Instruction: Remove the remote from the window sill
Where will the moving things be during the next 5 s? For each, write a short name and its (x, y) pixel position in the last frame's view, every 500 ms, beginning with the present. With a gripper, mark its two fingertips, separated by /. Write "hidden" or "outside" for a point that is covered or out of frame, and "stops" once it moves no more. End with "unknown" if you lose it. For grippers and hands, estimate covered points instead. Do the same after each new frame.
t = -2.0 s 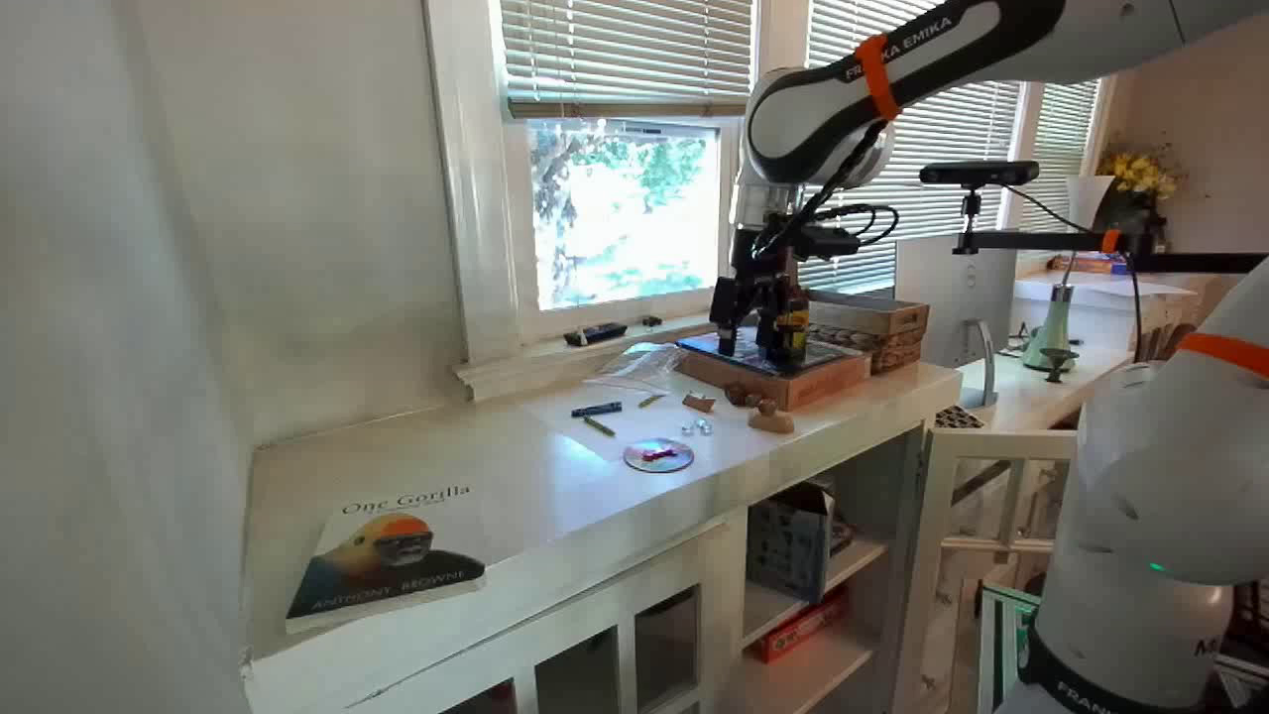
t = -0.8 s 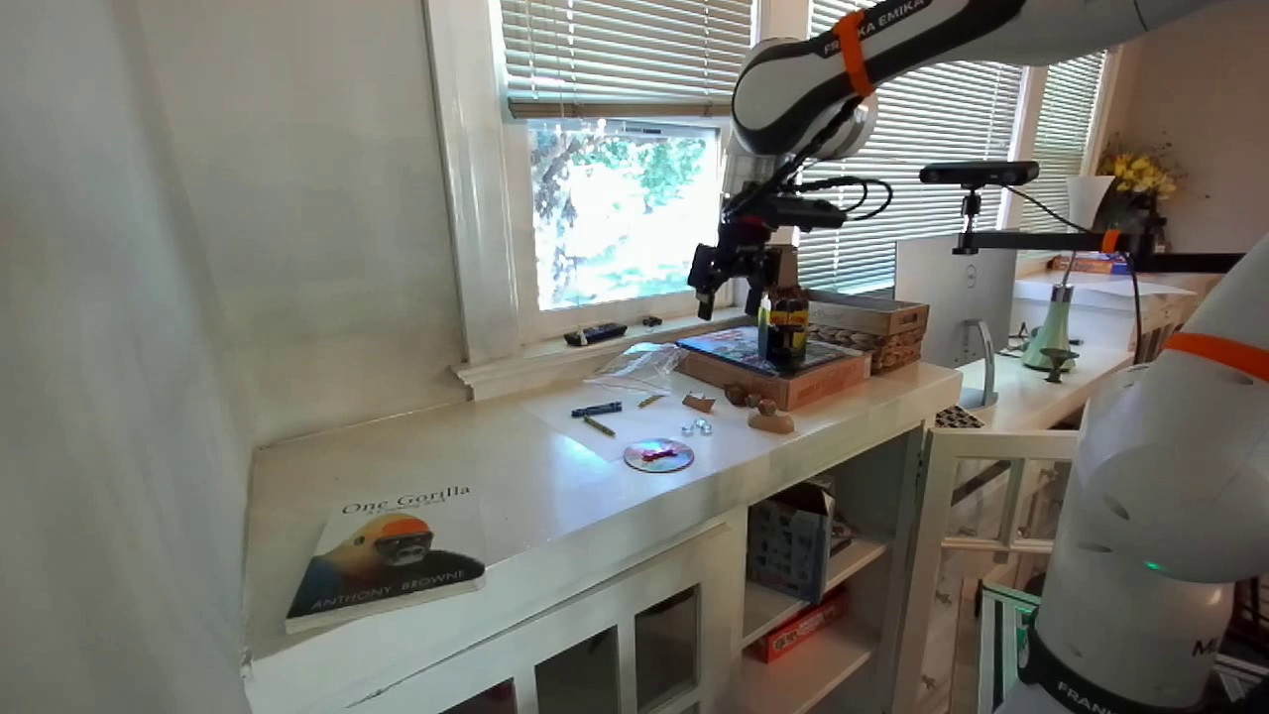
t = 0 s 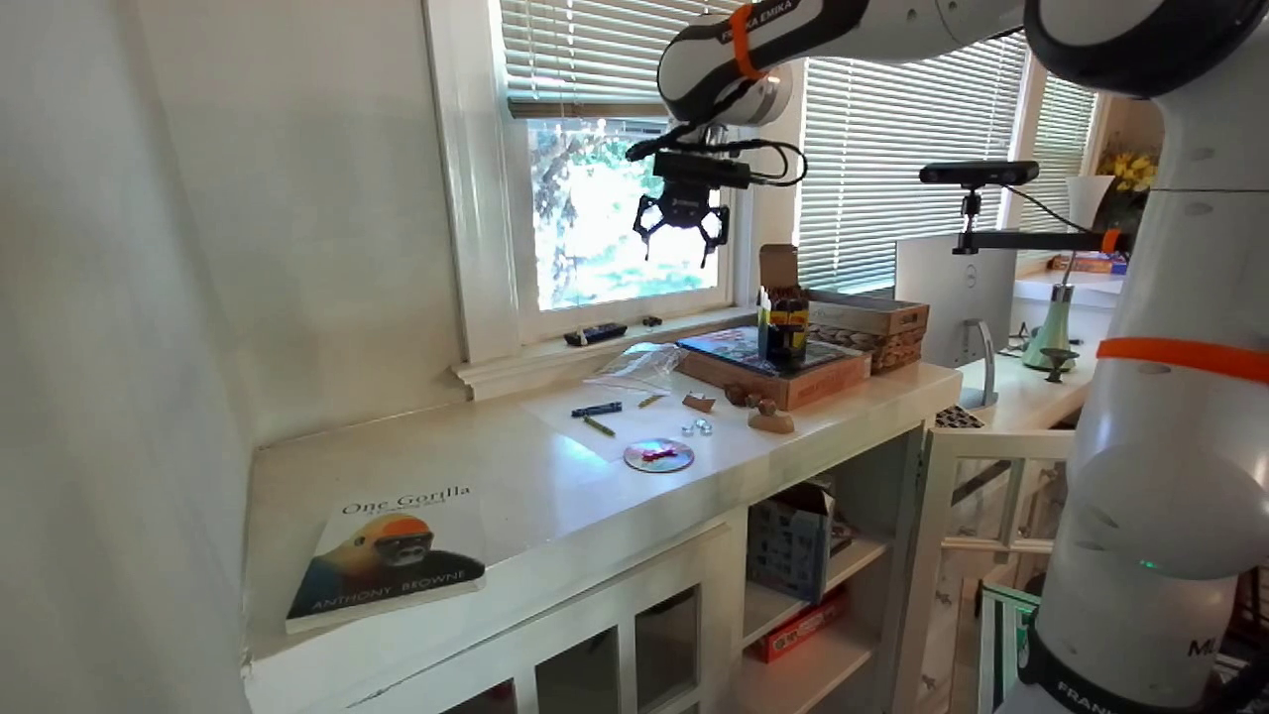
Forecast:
gripper: (701, 269)/(650, 262) (690, 275)/(641, 267) (689, 274)/(641, 266) (667, 280)/(623, 271) (634, 300)/(597, 287) (621, 319)/(586, 306) (620, 319)/(585, 306) (615, 328)/(580, 314) (613, 333)/(579, 319) (614, 339)/(580, 327) (612, 345)/(589, 336)

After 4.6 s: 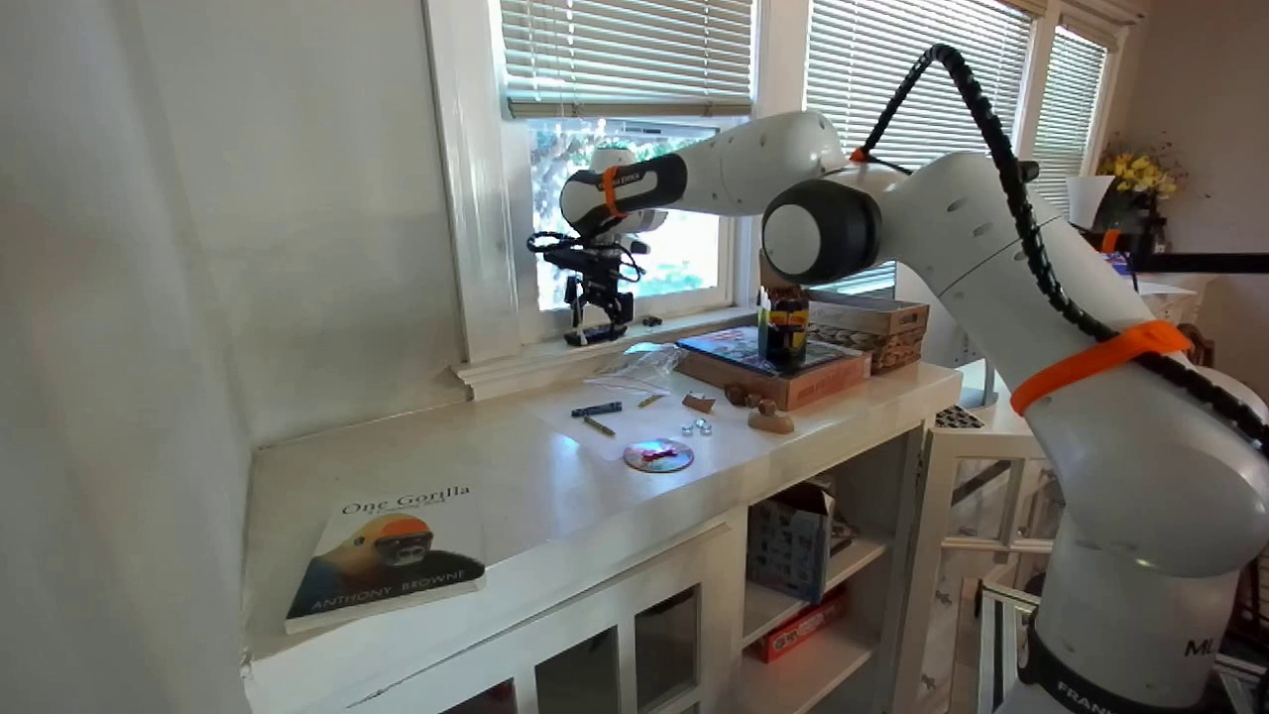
black remote control: (595, 333) (597, 332) (599, 331) (627, 321) (659, 309) (680, 299) (659, 294) (645, 281) (642, 278) (606, 300) (553, 342)
gripper: (614, 340)/(580, 328) (612, 345)/(592, 338) (610, 341)/(592, 335) (622, 322)/(605, 315) (655, 311)/(634, 306) (700, 305)/(680, 301) (678, 301)/(656, 297) (659, 290)/(634, 287) (657, 285)/(632, 284) (622, 305)/(596, 308) (563, 342)/(538, 351)

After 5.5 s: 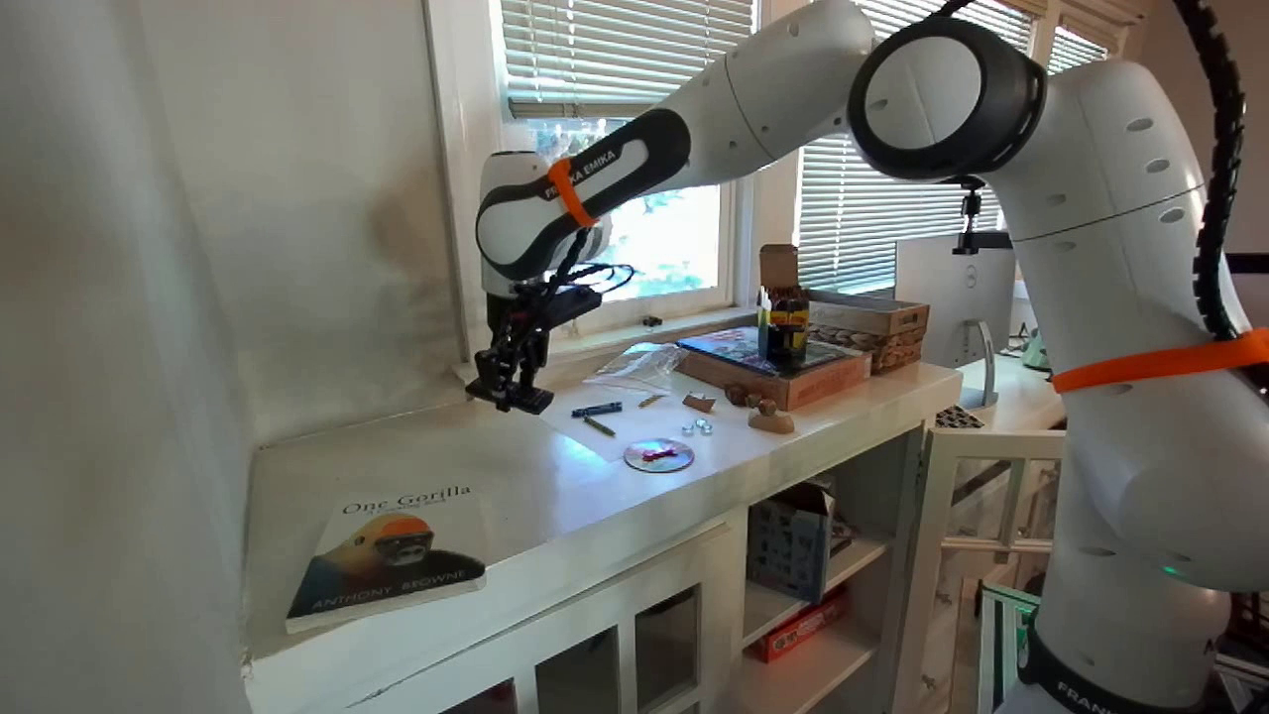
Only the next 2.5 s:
black remote control: (510, 395) (504, 404) (502, 432) stops
gripper: (525, 395)/(506, 407) (519, 405)/(501, 417) (516, 432)/(500, 446) (515, 431)/(497, 447) (513, 411)/(484, 435) (528, 370)/(487, 390)

